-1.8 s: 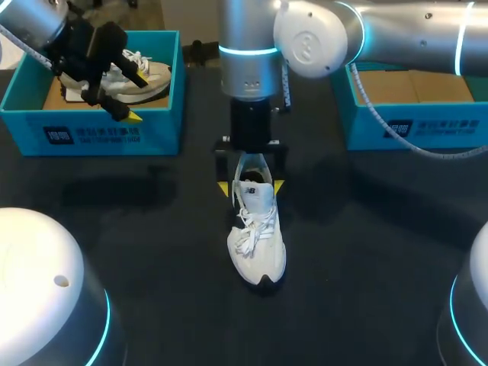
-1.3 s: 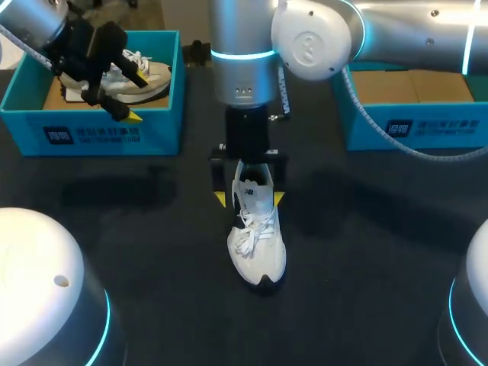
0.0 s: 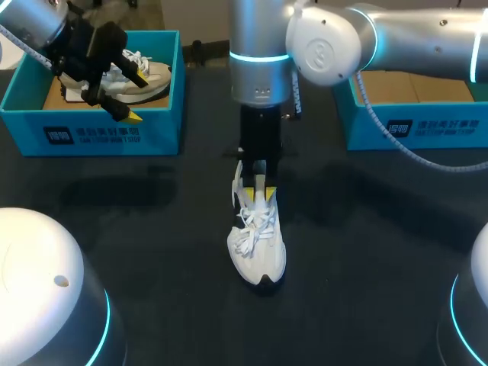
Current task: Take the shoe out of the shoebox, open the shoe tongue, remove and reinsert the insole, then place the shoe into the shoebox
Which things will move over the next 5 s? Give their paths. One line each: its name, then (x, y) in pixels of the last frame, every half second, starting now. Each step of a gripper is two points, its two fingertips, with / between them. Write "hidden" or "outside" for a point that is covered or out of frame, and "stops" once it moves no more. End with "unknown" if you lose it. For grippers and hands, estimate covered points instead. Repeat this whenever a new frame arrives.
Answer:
white sneaker: (256, 219) (256, 219) (256, 219) (256, 219) (256, 219) (256, 219) (256, 219) (256, 219) (256, 219) (256, 215) (255, 207)
robot's right gripper: (254, 201)/(264, 201) (257, 195)/(264, 195) (253, 192)/(265, 190) (247, 174)/(262, 166) (233, 175)/(253, 147) (244, 175)/(255, 143) (243, 169)/(247, 136) (252, 176)/(253, 144) (255, 179)/(255, 151) (256, 171)/(256, 165) (256, 160)/(256, 156)

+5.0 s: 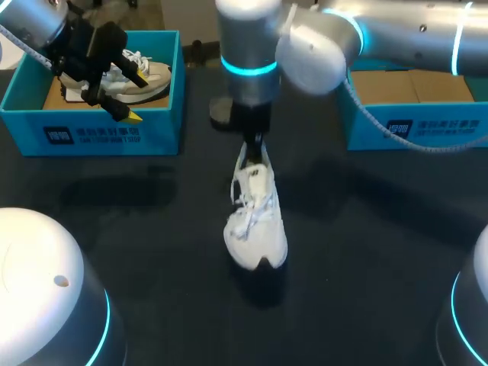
white sneaker: (255, 207) (274, 157) (278, 125) (278, 115) (300, 103) (343, 91) (390, 85) (412, 89) (429, 89) (457, 81) (477, 81)
robot's right gripper: (256, 160)/(256, 156) (272, 112)/(272, 108) (273, 74)/(274, 70) (274, 73)/(274, 69) (290, 64)/(291, 60) (336, 56)/(337, 52) (376, 47)/(376, 43) (390, 50)/(389, 46) (398, 50)/(398, 46) (446, 44)/(445, 40) (486, 44)/(486, 41)

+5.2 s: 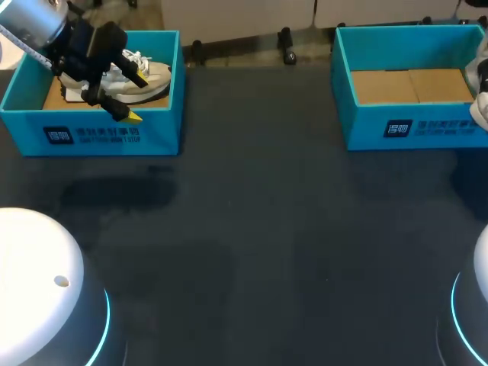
white sneaker: (482, 82) (471, 97) (456, 71) (448, 66) (446, 65) (445, 52) (441, 55) (435, 62) (427, 69) (422, 75) (421, 82)
robot's right gripper: outside outside outside outside outside outside outside outside outside (481, 68)/(486, 68) (477, 78)/(483, 77)

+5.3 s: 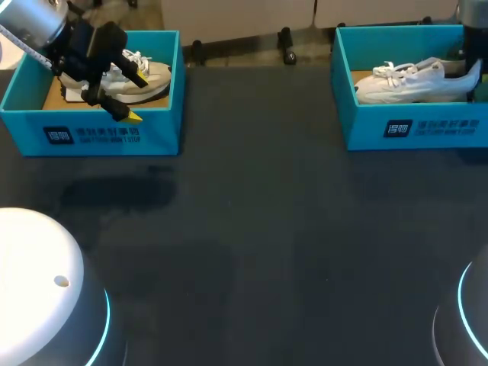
white sneaker: (419, 85) (421, 83) (421, 85) (421, 89) (422, 95) (423, 101) (424, 104) stops
robot's right gripper: (475, 82)/(480, 81) (475, 80)/(480, 80) (479, 82)/(484, 82) (477, 89)/(483, 88) (480, 95)/(485, 95) (482, 103)/(486, 102) (480, 109)/(485, 109) (481, 112)/(486, 112) (475, 104)/outside (481, 81)/outside (484, 67)/outside

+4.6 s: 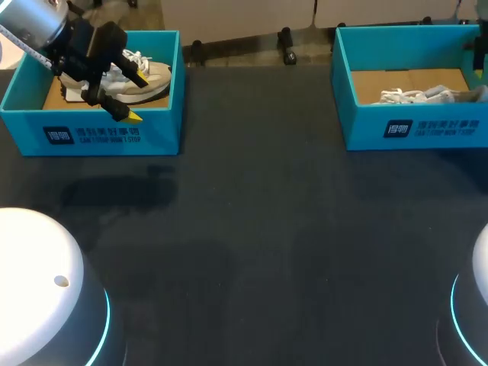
robot's left gripper: (144, 88)/(139, 120) (144, 88)/(139, 120) (144, 88)/(139, 120) (144, 88)/(139, 120) (139, 80)/(137, 112) (118, 60)/(128, 85) (111, 54)/(111, 83) (99, 42)/(81, 71) (83, 33)/(53, 55) (78, 39)/(41, 46) (77, 36)/(39, 39)
robot's right gripper: (484, 75)/outside (482, 67)/outside (468, 78)/(478, 77) (446, 93)/(465, 87) (438, 96)/(473, 85) stops

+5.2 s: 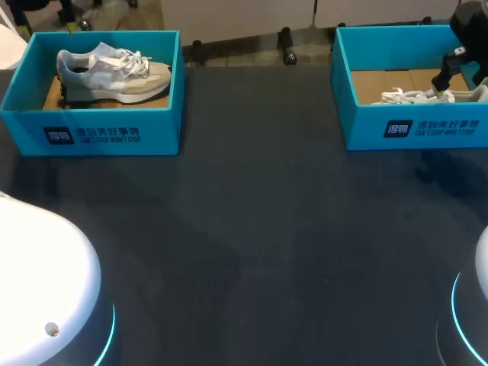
beige and white sneaker: (113, 76) (113, 76) (113, 76) (113, 76) (113, 76) (113, 76) (113, 76) (112, 75) (108, 59) (103, 40) (96, 20)
robot's left gripper: (68, 31)/(31, 33) (68, 46)/(33, 44) (73, 53)/(41, 50) (77, 62)/(50, 59) (71, 67)/(51, 65) (71, 74)/(51, 72) (69, 79)/(54, 77) (64, 77)/(58, 77) (56, 59)/(49, 58) (54, 37)/(46, 36) (44, 13)/(37, 13)

